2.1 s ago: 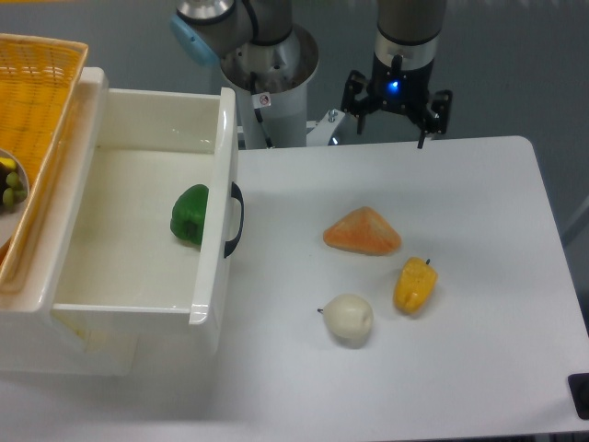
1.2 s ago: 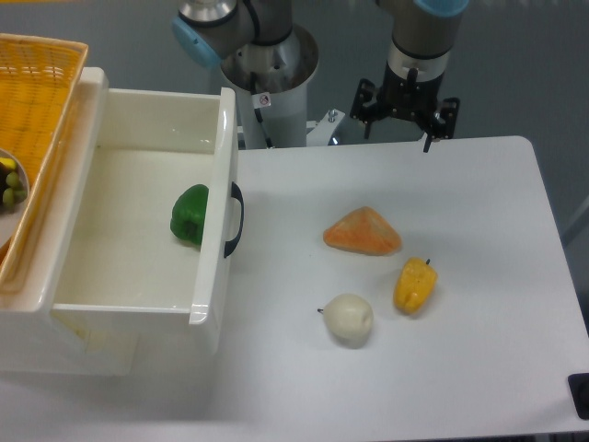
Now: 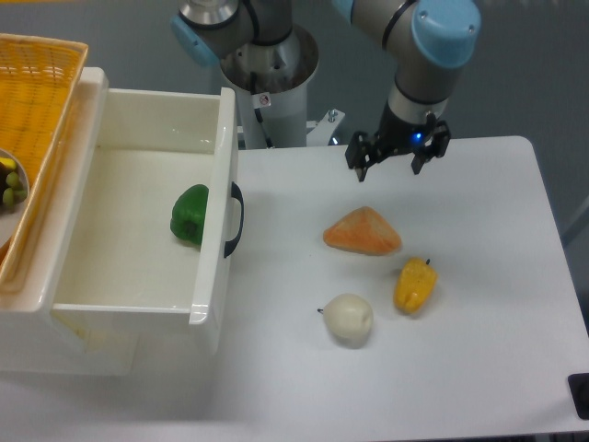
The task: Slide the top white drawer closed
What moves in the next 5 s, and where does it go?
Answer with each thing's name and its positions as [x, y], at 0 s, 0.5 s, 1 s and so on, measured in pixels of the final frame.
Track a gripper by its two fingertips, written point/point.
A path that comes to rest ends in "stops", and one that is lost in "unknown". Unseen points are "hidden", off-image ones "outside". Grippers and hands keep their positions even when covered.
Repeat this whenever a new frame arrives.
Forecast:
white drawer with black handle: [147, 214] [147, 214] [147, 214] [147, 214] [147, 214] [147, 214] [146, 212] [139, 210] [131, 211] [121, 213] [110, 215]
green bell pepper: [192, 215] [192, 215] [192, 215] [192, 215] [192, 215] [192, 215] [191, 213] [184, 211] [175, 211] [166, 213] [156, 215]
gripper: [412, 171]/[362, 180] [364, 215]/[315, 218] [345, 238]/[296, 239] [324, 248]/[275, 246] [318, 250]/[270, 247] [309, 251]/[261, 247] [304, 250]/[255, 246] [296, 251]/[246, 246] [291, 251]/[241, 246] [283, 250]/[233, 244] [274, 249]/[223, 243]

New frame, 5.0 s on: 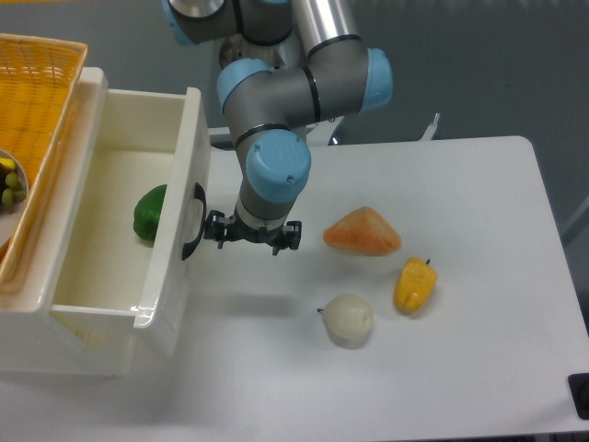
white drawer with black handle: [110, 215] [98, 215] [85, 213] [72, 211] [62, 211] [55, 211] [48, 211] [44, 210] [42, 210] stops
green bell pepper: [156, 215] [144, 213] [129, 211] [115, 210] [106, 209] [98, 209] [91, 209] [87, 208] hidden hidden hidden
gripper: [274, 249]/[223, 243] [262, 249]/[211, 243] [251, 248]/[200, 241] [236, 248]/[185, 239] [229, 247]/[177, 239] [222, 249]/[170, 240] [216, 249]/[165, 239] [211, 248]/[160, 238] [210, 248]/[159, 237] [207, 247]/[155, 236] [206, 247]/[154, 235]

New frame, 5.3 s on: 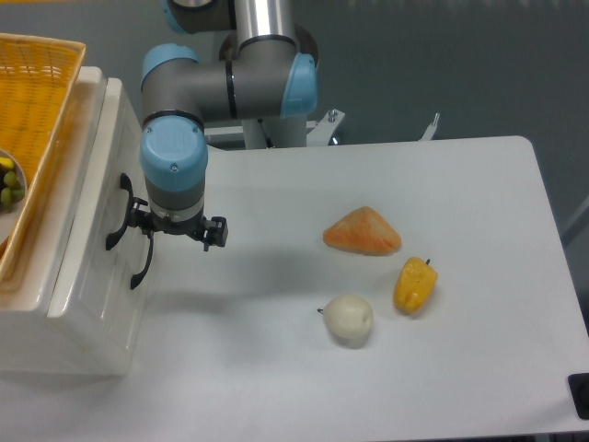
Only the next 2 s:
gripper: [205, 245]/[154, 234] [227, 248]/[176, 238] [295, 247]/[243, 239] [396, 227]/[343, 215] [474, 185]/[421, 170]

